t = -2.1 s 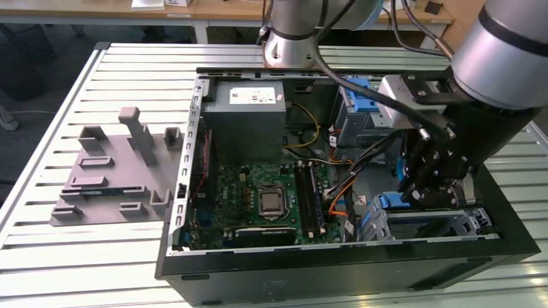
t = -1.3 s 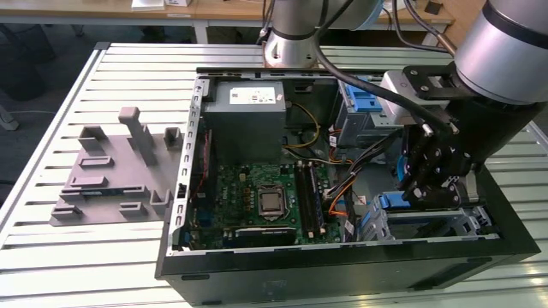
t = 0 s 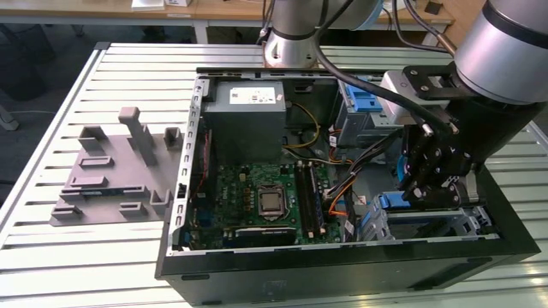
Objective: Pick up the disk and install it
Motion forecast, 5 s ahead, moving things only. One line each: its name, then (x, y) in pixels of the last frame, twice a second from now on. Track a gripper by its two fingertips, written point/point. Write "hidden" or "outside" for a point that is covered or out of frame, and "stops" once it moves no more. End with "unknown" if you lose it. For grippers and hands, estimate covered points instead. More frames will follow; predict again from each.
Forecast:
gripper: (406, 190)/(410, 198) (406, 190)/(410, 198) (412, 189)/(416, 198) (415, 187)/(419, 196) (422, 180)/(426, 189) (430, 178)/(434, 187) (432, 176)/(436, 184) (435, 173)/(440, 181) (436, 170)/(440, 178) stops

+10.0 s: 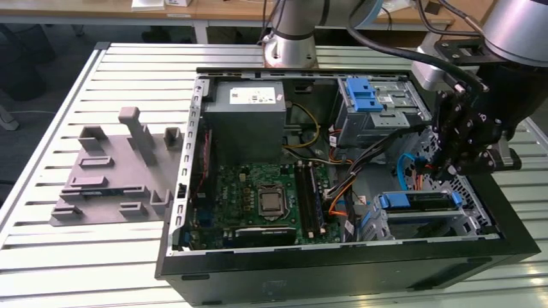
gripper: (437, 166)/(444, 178) (441, 171)/(443, 174) (441, 171)/(443, 175) (441, 177)/(443, 181) (440, 180)/(442, 184) (439, 183)/(441, 187) (439, 186)/(441, 190) stops

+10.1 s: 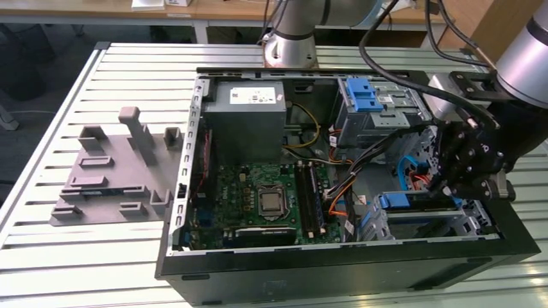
gripper: (435, 191)/(437, 195) (438, 184)/(443, 193) (440, 183)/(444, 191) (442, 186)/(442, 187) (442, 186)/(443, 187) (443, 186)/(443, 186) (442, 186)/(442, 186) (438, 186)/(438, 187) (441, 181)/(441, 182) (434, 180)/(434, 180) (431, 177)/(432, 177)

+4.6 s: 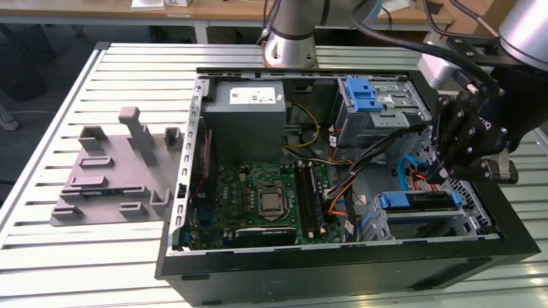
gripper: (433, 180)/(433, 180) (431, 176)/(431, 176) (428, 170)/(428, 170) (424, 164)/(424, 164) (422, 160)/(424, 167) (419, 158)/(424, 170) (417, 159)/(422, 171) (416, 161)/(421, 172) (416, 164)/(418, 167) stops

